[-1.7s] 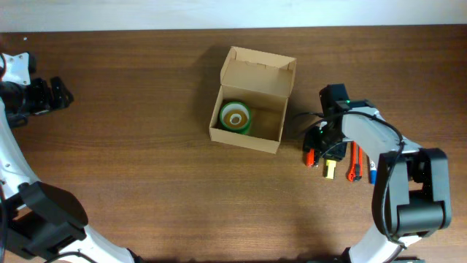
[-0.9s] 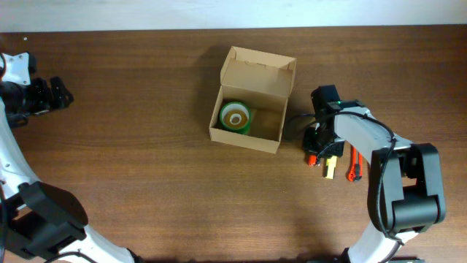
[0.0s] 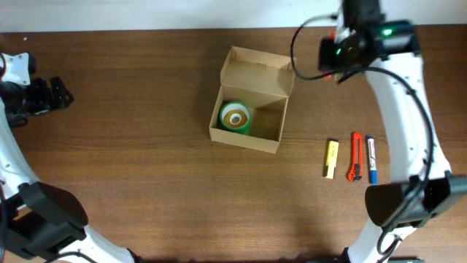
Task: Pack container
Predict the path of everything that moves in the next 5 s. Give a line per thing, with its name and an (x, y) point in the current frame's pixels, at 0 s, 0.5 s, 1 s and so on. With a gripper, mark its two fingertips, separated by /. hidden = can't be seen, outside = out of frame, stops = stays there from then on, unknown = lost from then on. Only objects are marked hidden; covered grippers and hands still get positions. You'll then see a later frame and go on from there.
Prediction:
orange stapler: (332, 56) (299, 69) (277, 90) (270, 111) (269, 121) (269, 126) (274, 127) stops
robot's right gripper: (329, 57)/(333, 57) (295, 76)/(299, 76) (274, 95)/(278, 96) (267, 113)/(271, 114) (269, 122)/(272, 123) (268, 128)/(271, 129) (272, 131)/(276, 132) (269, 130)/(277, 132) (269, 133)/(277, 135) (267, 131)/(277, 133) (265, 130)/(278, 132)

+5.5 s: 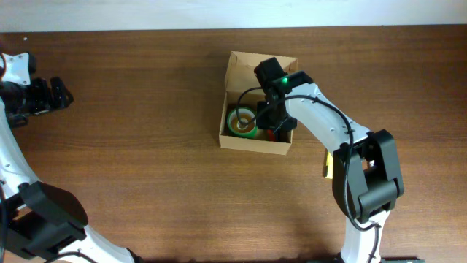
yellow highlighter: (331, 159) (331, 159) (331, 159) (331, 159) (331, 159) (331, 159) (331, 159) (332, 159) (334, 159) (325, 128) (312, 73)
robot's right gripper: (264, 125)/(278, 126) (290, 100)/(290, 100) (325, 92)/(325, 92) (352, 159)/(362, 161) (326, 164)/(337, 167) (332, 156)/(346, 161) (329, 154)/(345, 159) (327, 158)/(342, 163) (333, 159)/(334, 160) (332, 131)/(334, 131) (304, 77)/(306, 77)

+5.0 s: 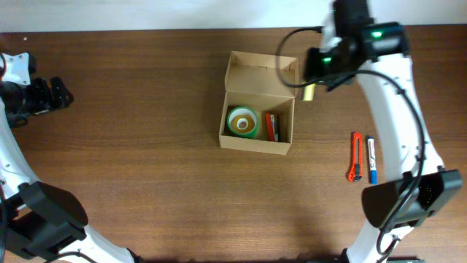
yellow highlighter: (312, 73) (278, 97) (277, 110) (278, 113) (279, 115) (280, 116) (280, 113) (282, 117) (282, 122) (280, 128) (280, 131)
robot's right gripper: (304, 77)/(306, 77) (275, 100)/(277, 100) (278, 109)/(280, 109) (280, 116)/(282, 116) (279, 115)/(281, 115) (278, 115)/(280, 115) (278, 113)/(280, 113) (281, 116)/(283, 116) (281, 120)/(283, 120) (279, 129)/(281, 129) (280, 137)/(282, 137)

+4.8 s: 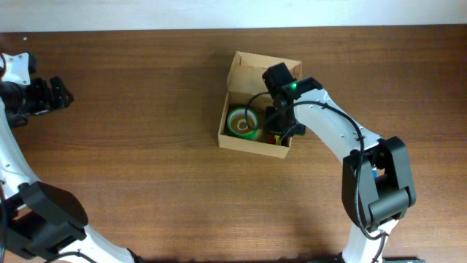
robot's right gripper: (279, 132)/(281, 132) (277, 136)/(284, 137) (274, 135)/(285, 136) (271, 114)/(282, 113) (316, 100)/(329, 99) (350, 152)/(367, 156) (345, 147)/(366, 150) (351, 154)/(371, 158) (353, 156)/(372, 160) (350, 157)/(368, 161) (347, 162)/(363, 165)

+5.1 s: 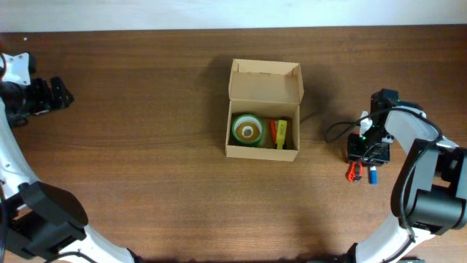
orange utility knife: (358, 157) (354, 152) (360, 109) (306, 81) (268, 108) (258, 126) (261, 136) (261, 140) (260, 145) (260, 149) (262, 151)
robot's right gripper: (349, 162)/(361, 164) (352, 160)/(353, 161) (360, 115)/(362, 115) (308, 79)/(310, 78) (260, 109)/(261, 107) (264, 128)/(265, 127) (266, 138)/(266, 136) (268, 140)/(268, 138) (268, 146)/(268, 144) (268, 155)/(269, 149) (267, 156)/(269, 145)

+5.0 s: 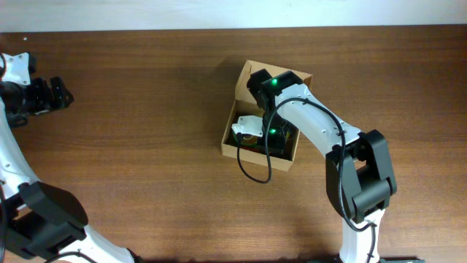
white marker with blue cap: hidden hidden (371, 160) (371, 160) (371, 160) (369, 160) (366, 151) (347, 134) (307, 124) (266, 114) (263, 120)
robot's right gripper: (267, 156)/(269, 145) (269, 105)/(275, 96) (366, 120)/(381, 121) (367, 143)/(387, 146) (363, 157)/(378, 157) (363, 161)/(370, 161) (362, 158)/(362, 158) (368, 117)/(368, 117) (306, 85)/(306, 84) (263, 113)/(263, 112) (260, 114)/(260, 114)

